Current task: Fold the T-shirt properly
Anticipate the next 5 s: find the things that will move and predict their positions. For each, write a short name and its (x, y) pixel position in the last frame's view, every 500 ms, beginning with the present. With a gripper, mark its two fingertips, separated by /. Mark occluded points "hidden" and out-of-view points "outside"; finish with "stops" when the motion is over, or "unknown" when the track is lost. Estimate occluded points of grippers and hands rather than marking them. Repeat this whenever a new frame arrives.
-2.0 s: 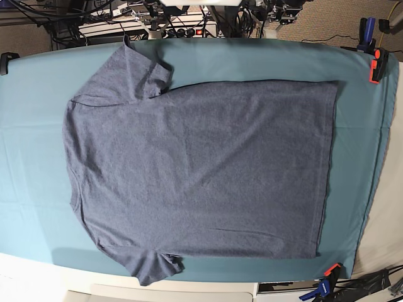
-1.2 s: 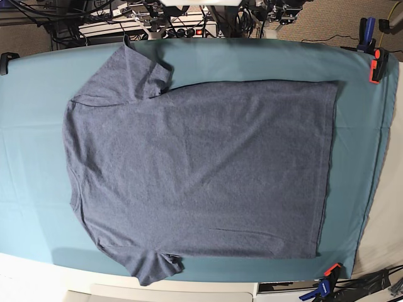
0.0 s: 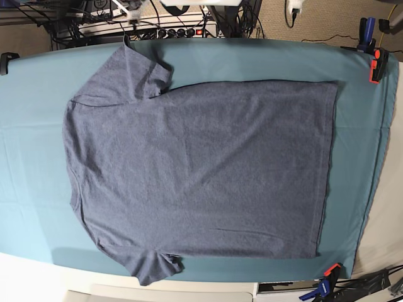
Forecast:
robot's left gripper: outside outside (301, 6)/(300, 5) (304, 29)/(304, 29) (297, 37)/(297, 36) (309, 70)/(304, 58) (306, 74)/(302, 62) (317, 91)/(309, 77) (315, 97)/(307, 82) stops
robot's right gripper: outside outside (70, 18)/(66, 19) (71, 33)/(68, 35) (63, 75)/(60, 76) (79, 65)/(78, 68) (87, 70)/(86, 74) (68, 68)/(62, 82) (49, 70)/(41, 83) (75, 72)/(70, 85) (86, 70)/(82, 83)

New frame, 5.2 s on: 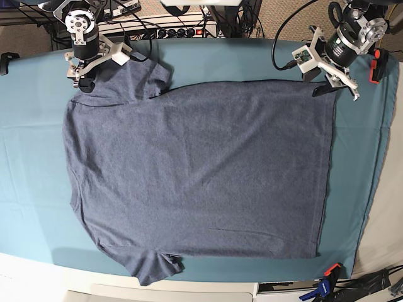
blue-grey T-shirt: (194, 165) (194, 165) (194, 165) (195, 165) (195, 165) (195, 165) (196, 165) (196, 165) (197, 164) (198, 162) (198, 158)
robot's left gripper: (316, 97)/(308, 83) (321, 104)/(312, 90) (322, 104)/(312, 90) (322, 104)/(312, 90) (321, 100)/(312, 86) (329, 92)/(321, 79) (332, 93)/(324, 80) (328, 89)/(323, 77) (320, 95)/(318, 90) (330, 89)/(330, 89) (325, 78)/(324, 77)
robot's right gripper: (90, 71)/(86, 84) (109, 68)/(106, 80) (107, 59)/(106, 72) (107, 56)/(106, 65) (110, 61)/(110, 62) (108, 76)/(108, 77) (93, 90)/(93, 91) (93, 92)/(93, 92) (93, 92)/(93, 92) (92, 91)/(92, 92) (85, 69)/(85, 70)

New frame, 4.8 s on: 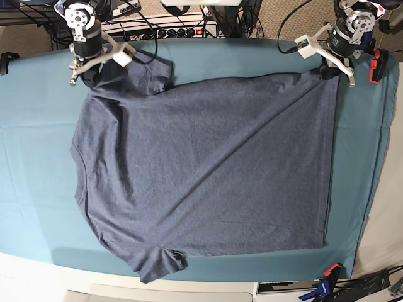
blue-grey T-shirt: (198, 160) (198, 154) (197, 148) (195, 140) (193, 134) (193, 135) (194, 138) (194, 141) (193, 153) (193, 161) (193, 161)
robot's left gripper: (326, 79)/(325, 79) (325, 77)/(325, 76) (320, 69)/(320, 69) (319, 56)/(318, 55) (322, 55)/(322, 54) (334, 67)/(334, 66) (330, 72)/(330, 72) (330, 90)/(330, 89) (330, 105)/(330, 104) (330, 110)/(329, 109) (326, 123)/(326, 122)
robot's right gripper: (86, 80)/(86, 80) (90, 54)/(90, 54) (86, 32)/(86, 33) (85, 19)/(84, 19) (82, 12)/(82, 13) (73, 24)/(73, 24) (85, 70)/(85, 70) (91, 101)/(91, 102) (85, 118)/(84, 118) (78, 135)/(77, 136) (88, 145)/(88, 145)

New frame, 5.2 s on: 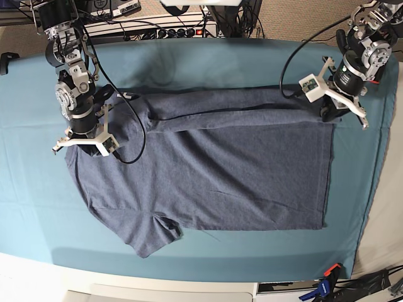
robot's left gripper: (326, 123)/(325, 122) (325, 122)/(324, 121) (337, 141)/(328, 129) (340, 136)/(331, 124) (335, 119)/(326, 107) (330, 117)/(321, 105) (319, 104)/(313, 91) (330, 105)/(325, 92) (326, 101)/(321, 88) (318, 114)/(313, 102) (322, 105)/(321, 104)
robot's right gripper: (89, 148)/(89, 149) (90, 152)/(89, 153) (79, 154)/(69, 159) (77, 148)/(67, 155) (83, 81)/(74, 97) (68, 88)/(58, 102) (66, 97)/(65, 99) (64, 109)/(64, 110) (64, 112)/(63, 114) stops

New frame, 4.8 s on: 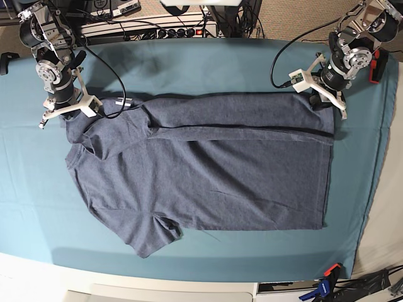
blue-grey T-shirt: (194, 164) (196, 161) (196, 156) (195, 140) (195, 135) (195, 129) (195, 128) stops
robot's left gripper: (315, 107)/(314, 103) (331, 104)/(331, 103) (327, 95)/(327, 94) (329, 80)/(328, 78) (324, 71)/(323, 69) (325, 60)/(325, 59) (326, 61)/(325, 60) (327, 67)/(325, 60) (332, 62)/(331, 55) (316, 55)/(314, 48) (331, 119)/(326, 112)
robot's right gripper: (63, 112)/(63, 113) (58, 112)/(57, 113) (58, 87)/(57, 88) (57, 68)/(56, 69) (56, 57)/(56, 59) (56, 53)/(56, 55) (49, 60)/(48, 61) (51, 52)/(46, 61) (56, 56)/(51, 65) (70, 74)/(63, 83) (76, 138)/(63, 142)

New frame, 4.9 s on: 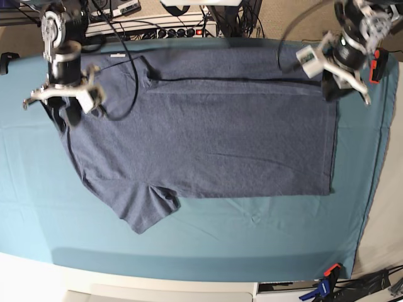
robot's left gripper: (329, 106)/(325, 99) (320, 119)/(315, 111) (320, 169)/(314, 165) (336, 207)/(328, 209) (337, 190)/(327, 193) (333, 188)/(324, 191) (325, 188)/(321, 189) (322, 187)/(322, 188) stops
robot's right gripper: (72, 122)/(61, 128) (83, 163)/(72, 165) (113, 207)/(103, 208) (124, 220)/(114, 221) (123, 217)/(113, 218) (125, 215)/(114, 216) (125, 215)/(114, 216) (111, 215)/(92, 218) (97, 205)/(83, 197) (97, 192)/(83, 183) (112, 190)/(96, 186)

